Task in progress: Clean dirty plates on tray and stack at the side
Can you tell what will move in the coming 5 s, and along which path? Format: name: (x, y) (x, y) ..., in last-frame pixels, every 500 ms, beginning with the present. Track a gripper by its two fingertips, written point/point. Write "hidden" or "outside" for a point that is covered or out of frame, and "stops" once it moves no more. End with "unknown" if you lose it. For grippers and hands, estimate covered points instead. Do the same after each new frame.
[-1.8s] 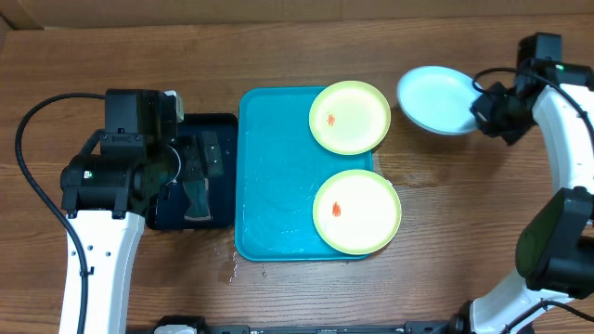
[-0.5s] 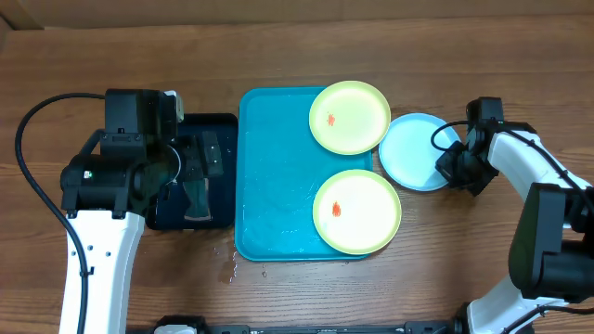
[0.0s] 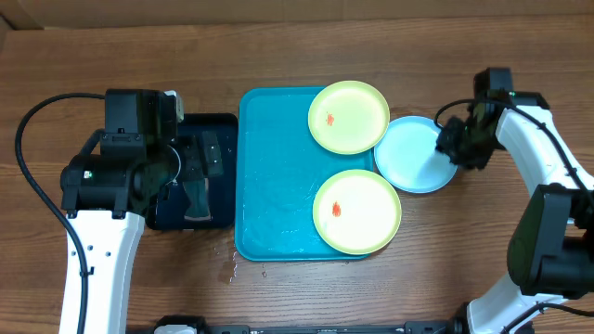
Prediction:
yellow-green plate: (356, 212) (356, 212) (356, 212) (356, 212) (357, 207) (333, 202) (309, 196) (294, 193) stops
robot's right gripper: (437, 154)/(450, 162) (415, 174)/(430, 181) (394, 195)/(410, 198) (397, 208)/(411, 211) (398, 212)/(399, 212) (358, 197)/(358, 197) (332, 197)/(338, 198) (335, 197)/(342, 198) (329, 203)/(337, 204) (334, 202)/(336, 202) (336, 197)/(336, 197)

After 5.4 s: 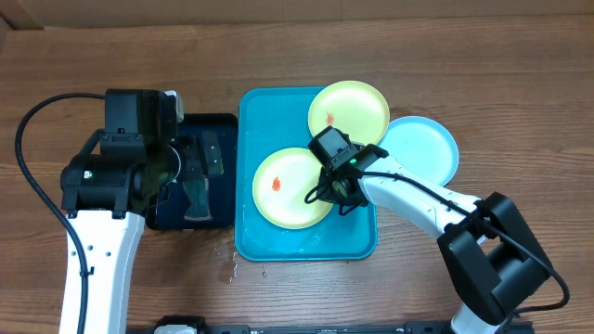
green sponge: (197, 199) (197, 199) (197, 199) (197, 199) (197, 199) (197, 199) (197, 199) (197, 199) (197, 199) (198, 190) (200, 178)
robot's left gripper: (166, 159)/(217, 149) (190, 158)/(204, 155) (206, 190)/(206, 190) (205, 189)/(206, 189) (204, 188)/(206, 188) (199, 189)/(210, 186) (195, 195)/(209, 190) (193, 191)/(211, 186) (188, 195)/(204, 189) (191, 198)/(205, 193) (201, 203)/(201, 202)

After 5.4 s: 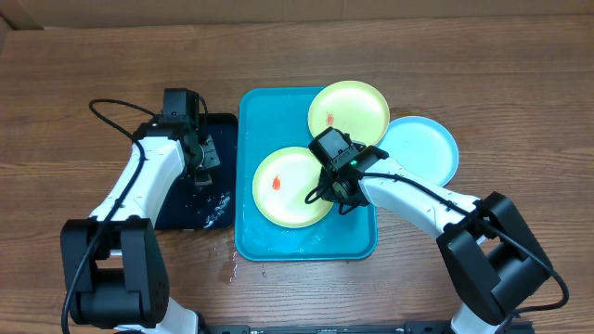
green sponge: (201, 169) (203, 176) (203, 180) (198, 177) (197, 183) (190, 157) (227, 161) (265, 165) (277, 171) (273, 178) (272, 179)
robot's left gripper: (199, 166)/(199, 166) (203, 177)/(203, 177) (202, 184)/(202, 184) (197, 175)/(198, 175) (198, 189)/(199, 189) (191, 155)/(192, 155) (242, 148)/(243, 148) (285, 161)/(286, 161) (277, 170)/(277, 170) (275, 172)/(276, 172) (272, 171)/(273, 171)

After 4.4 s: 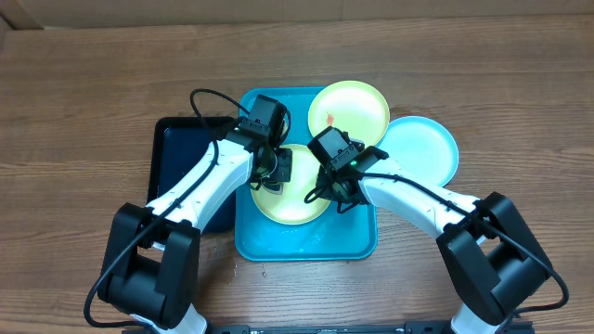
green sponge: (273, 177) (272, 179) (271, 181) (276, 185) (285, 169) (273, 178) (282, 179) (298, 176) (281, 178) (273, 181) (281, 178)
robot's left gripper: (276, 173)/(276, 173) (273, 172)/(273, 172) (271, 176)/(271, 176) (279, 182)/(279, 182) (294, 159)/(295, 159) (272, 179)/(272, 179) (283, 181)/(283, 181) (301, 177)/(301, 177) (270, 172)/(270, 172) (273, 178)/(273, 178) (298, 173)/(298, 173)

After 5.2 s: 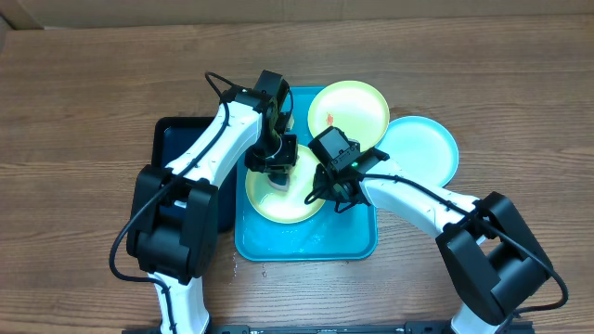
yellow-green plate: (287, 183) (286, 183) (287, 184) (287, 184) (287, 184) (287, 184) (286, 183) (285, 183) (281, 167) (269, 150) (229, 141)
green sponge: (280, 173) (268, 181) (285, 190) (218, 166) (197, 192) (198, 202) stops
robot's left gripper: (283, 171)/(283, 171) (273, 181)/(273, 181) (301, 175)/(301, 175) (219, 163)/(219, 163) (197, 192)/(198, 192) (187, 199)/(205, 193) (172, 164)/(195, 156) (139, 180)/(193, 164) (145, 178)/(197, 161) (153, 173)/(203, 156) (177, 174)/(221, 154)
robot's right gripper: (328, 192)/(329, 192) (328, 192)/(329, 192) (328, 192)/(329, 192) (328, 192)/(329, 192) (327, 192)/(330, 193) (326, 192)/(331, 193) (323, 188)/(329, 189) (325, 189)/(328, 190) (331, 194)/(331, 195) (311, 146)/(312, 146) (275, 140)/(275, 140)

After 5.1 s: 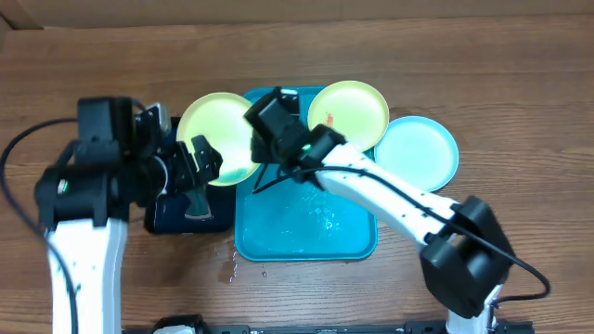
yellow-green plate: (221, 139) (175, 117) (151, 69) (146, 66) (140, 62) (168, 97) (252, 127) (372, 122) (406, 136) (419, 154) (418, 155)
robot's left gripper: (174, 180)/(219, 159) (145, 218)/(199, 203) stops
robot's right gripper: (267, 142)/(267, 142) (230, 110)/(230, 110) (207, 61)/(207, 61) (190, 54)/(190, 54) (190, 54)/(191, 54) (224, 107)/(224, 107) (279, 114)/(279, 114) (420, 127)/(420, 128) (484, 153)/(484, 153) (466, 176)/(468, 177) (446, 166)/(469, 182)

